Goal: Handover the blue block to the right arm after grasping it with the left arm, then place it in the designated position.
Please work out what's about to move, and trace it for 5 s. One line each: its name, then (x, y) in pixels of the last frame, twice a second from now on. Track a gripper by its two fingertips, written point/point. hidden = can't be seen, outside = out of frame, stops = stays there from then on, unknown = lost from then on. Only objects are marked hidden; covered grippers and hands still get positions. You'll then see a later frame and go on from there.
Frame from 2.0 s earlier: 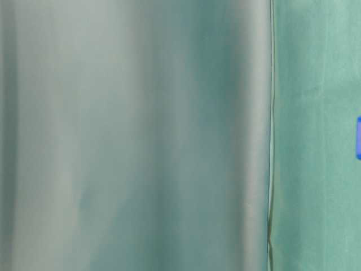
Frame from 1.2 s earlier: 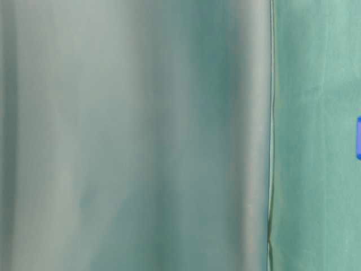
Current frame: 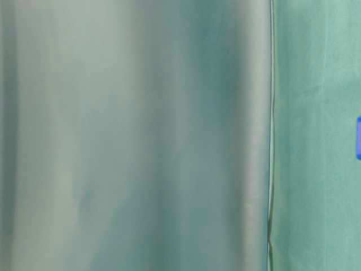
left gripper: outside outside (51, 119)/(71, 121) (78, 114)/(95, 118) (147, 134)/(148, 131) (164, 139)/(161, 133) (167, 140)/(163, 134) (182, 141)/(179, 134) (251, 142)/(249, 136) (320, 143)/(319, 139) (360, 144)/(360, 140)

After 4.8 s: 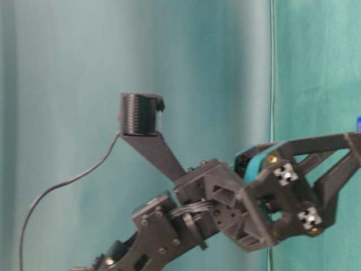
blue block: (359, 138) (359, 138) (359, 138) (351, 142) (275, 141) (142, 144) (98, 149) (95, 150) (93, 148) (86, 149) (48, 162)
left gripper: (360, 144)/(360, 140) outside outside (360, 146)/(360, 144) (291, 139)/(289, 140) (153, 140)/(152, 144) (106, 145)/(107, 150) (103, 145)/(104, 151) (101, 144)/(102, 150) (92, 144)/(95, 150) (42, 157)/(58, 164)

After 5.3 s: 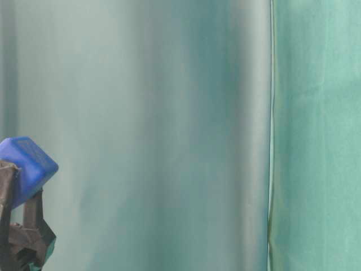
left gripper: (10, 165)/(34, 172) (10, 165)/(34, 172) (11, 165)/(35, 172) (12, 165)/(36, 173) (13, 165)/(36, 173) (14, 165)/(37, 173) (14, 165)/(37, 173) (15, 165)/(38, 174) (16, 165)/(39, 175) stops
right gripper: outside outside outside outside outside outside outside (67, 1)/(1, 12) (64, 55)/(0, 66) (60, 144)/(0, 154) (58, 183)/(0, 190)

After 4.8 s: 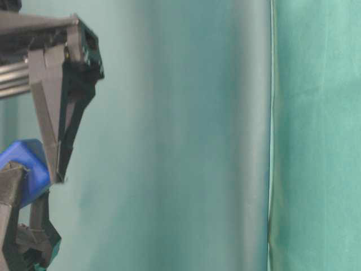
blue block: (30, 173) (29, 174) (30, 174) (31, 174) (31, 174) (35, 158) (39, 129) (34, 122) (23, 115) (27, 114) (30, 114)
left gripper: (17, 165)/(41, 176) (17, 167)/(41, 177) (19, 167)/(42, 178) (21, 170)/(46, 179) (21, 178)/(49, 183) (20, 203)/(50, 197) (16, 233)/(48, 215) (19, 232)/(50, 214) stops
right gripper: (58, 181)/(0, 187) (58, 186)/(0, 193) (60, 189)/(0, 197) (63, 189)/(1, 198) (64, 188)/(2, 198) (71, 170)/(9, 184) (72, 140)/(14, 159) (42, 138)/(15, 149) (5, 135)/(20, 133) (7, 135)/(24, 132) (9, 134)/(27, 131)

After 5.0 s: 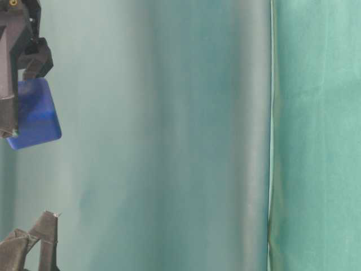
blue block: (30, 113) (30, 113) (30, 113) (44, 110) (91, 89) (111, 80) (148, 89) (234, 111) (298, 134) (336, 152) (356, 158)
right gripper: (9, 134)/(27, 131) (9, 134)/(27, 131) (9, 134)/(27, 131) (30, 132)/(45, 125) (86, 112)/(95, 104) (109, 104)/(116, 95) (150, 114)/(153, 104) (244, 137)/(238, 127) (311, 158)/(302, 149) (346, 172)/(343, 169) (360, 180)/(360, 182)

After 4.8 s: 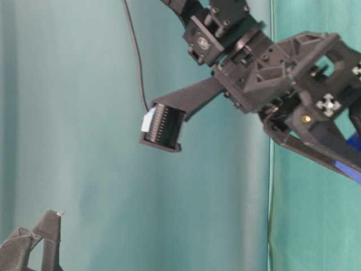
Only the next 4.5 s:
blue block: (355, 158) (358, 158) (358, 158) (359, 137) (359, 133) stops
right gripper: (360, 180)/(360, 181) (360, 182)/(360, 184) (360, 182)/(360, 184) (360, 185)/(360, 181) (360, 183)/(360, 175) (264, 159)/(265, 154) (171, 133)/(173, 129) (113, 102)/(120, 101) (93, 86)/(103, 89) (89, 82)/(99, 87)

